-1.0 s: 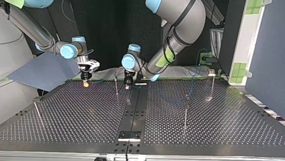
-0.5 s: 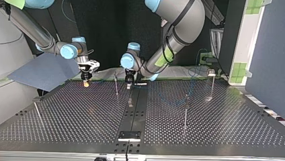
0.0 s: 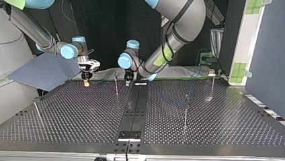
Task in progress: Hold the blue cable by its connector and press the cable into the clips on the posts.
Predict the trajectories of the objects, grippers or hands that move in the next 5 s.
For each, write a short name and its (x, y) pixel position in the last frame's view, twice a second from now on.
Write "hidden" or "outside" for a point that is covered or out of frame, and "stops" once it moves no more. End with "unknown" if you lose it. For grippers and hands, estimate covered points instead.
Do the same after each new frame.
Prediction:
robot's left gripper: (129, 83) (121, 75) (118, 73) (117, 72) (116, 71) (114, 71) (120, 73) (125, 66) (132, 60) (140, 57) (154, 56)

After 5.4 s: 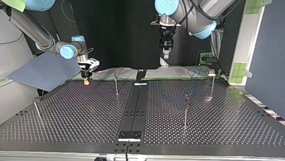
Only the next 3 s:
robot's left gripper: (166, 55) (177, 53) (170, 49) (162, 45) stops
robot's right gripper: (89, 81) (86, 82) (77, 89) stops

